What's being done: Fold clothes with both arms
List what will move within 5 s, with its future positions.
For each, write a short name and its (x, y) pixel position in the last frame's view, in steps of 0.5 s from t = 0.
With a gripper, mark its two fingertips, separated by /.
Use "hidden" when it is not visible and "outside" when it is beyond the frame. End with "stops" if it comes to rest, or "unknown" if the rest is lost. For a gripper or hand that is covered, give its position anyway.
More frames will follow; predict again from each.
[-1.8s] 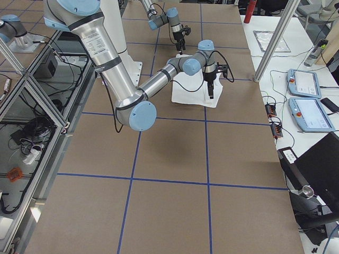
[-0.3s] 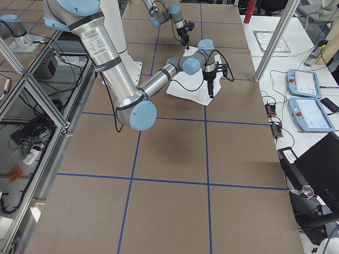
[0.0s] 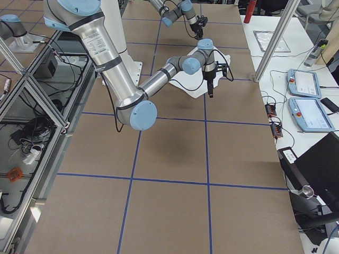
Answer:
white cloth garment: (199, 71) (206, 69) (213, 66) (215, 66) (215, 66) (215, 66) (215, 66) (213, 67) (210, 70) (203, 75) (197, 79)
robot's left gripper: (202, 44)/(202, 44) (228, 45)/(228, 45) (231, 42)/(229, 45) (226, 38)/(222, 45) (223, 41)/(220, 47) (222, 41)/(219, 47) stops
robot's right gripper: (211, 88)/(211, 97) (210, 85)/(209, 94) (204, 76)/(200, 85) (201, 76)/(194, 83) (198, 78)/(192, 85) (197, 80)/(192, 85) (196, 80)/(191, 84) (194, 80)/(192, 82) (192, 81)/(191, 82) (176, 84)/(176, 84) (166, 81)/(165, 82)

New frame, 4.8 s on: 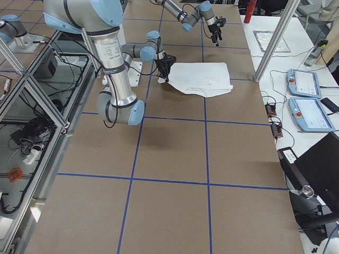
robot's right gripper: (168, 82)/(168, 82) (171, 78)/(168, 83) (191, 74)/(185, 80) (203, 74)/(198, 79) (203, 80)/(198, 84) (200, 82)/(197, 85) (199, 90)/(199, 93) (203, 97)/(205, 99) (197, 83)/(197, 89) (182, 77)/(178, 82) (175, 80)/(171, 84)

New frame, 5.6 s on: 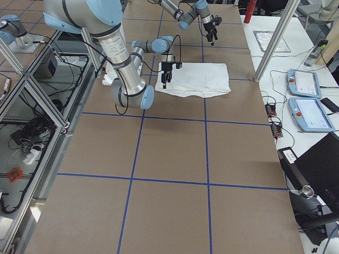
robot's left gripper: (216, 41)/(212, 46) (216, 41)/(212, 46) (212, 43)/(208, 47) (191, 47)/(188, 50) (173, 52)/(171, 54) (166, 58)/(164, 62) (164, 61)/(163, 64) (164, 62)/(163, 66) (162, 64)/(161, 67) stops
robot's right gripper: (169, 86)/(165, 89) (166, 93)/(164, 95) (168, 83)/(167, 88) (170, 76)/(167, 85) (168, 78)/(164, 88) (165, 79)/(161, 90) (165, 79)/(161, 90) (165, 79)/(161, 90) (165, 79)/(161, 90) (165, 80)/(161, 90) (165, 80)/(158, 90)

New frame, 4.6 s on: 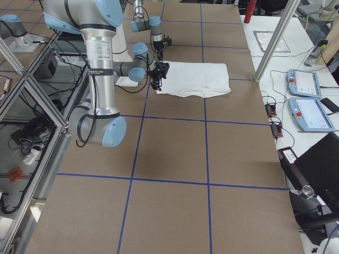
white cloth garment: (193, 79) (193, 79) (193, 79) (193, 79) (193, 79) (193, 79) (193, 79) (193, 79) (194, 79) (194, 79) (186, 77)
robot's left gripper: (162, 65)/(161, 65) (162, 64)/(162, 64) (162, 64)/(162, 64) (162, 64)/(162, 64) (162, 64)/(162, 64) (162, 64)/(162, 64) (162, 64)/(162, 64) (162, 64)/(162, 64) (162, 63)/(162, 64) (162, 63)/(162, 63) (160, 58)/(160, 58)
robot's right gripper: (165, 80)/(161, 90) (164, 80)/(157, 88) (164, 79)/(156, 86) (164, 81)/(157, 87) (164, 84)/(157, 90) (164, 85)/(157, 91) (164, 85)/(157, 91) (163, 85)/(156, 91) (162, 87)/(157, 90) (160, 86)/(160, 87) (159, 78)/(159, 79)

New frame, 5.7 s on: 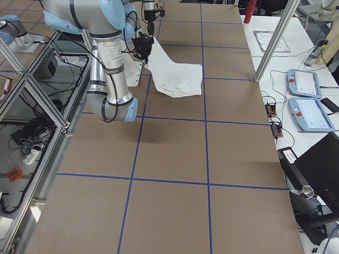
white cloth garment: (172, 73) (179, 77) (182, 78) (184, 78) (186, 79) stops
robot's left gripper: (152, 42)/(152, 42) (166, 44)/(166, 45) (187, 50)/(186, 51) (197, 59)/(197, 59) (200, 62)/(199, 63) (204, 50)/(201, 55) stops
robot's right gripper: (149, 64)/(149, 64) (164, 65)/(164, 66) (181, 72)/(180, 72) (193, 80)/(192, 80) (197, 80)/(196, 81) (197, 71)/(191, 77) (200, 74)/(192, 81) (211, 77)/(204, 83) (206, 80)/(200, 84) (204, 82)/(199, 85) (203, 86)/(203, 86)

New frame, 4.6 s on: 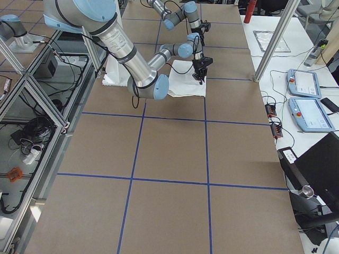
robot's left gripper: (203, 47)/(200, 53) (202, 48)/(200, 53) (202, 48)/(199, 53) (202, 48)/(199, 53) (201, 47)/(199, 53) (201, 47)/(198, 53) (201, 47)/(198, 52) (200, 45)/(197, 50) (193, 35)/(189, 40) (195, 13)/(189, 18) (192, 3)/(188, 8)
robot's right gripper: (203, 83)/(201, 85) (203, 87)/(203, 87) (203, 88)/(202, 88) (203, 74)/(198, 79) (192, 71)/(187, 77) (199, 77)/(194, 83) (214, 84)/(209, 90) (218, 82)/(214, 89) (213, 89)/(213, 97) (202, 118)/(206, 130) (177, 152)/(180, 168)

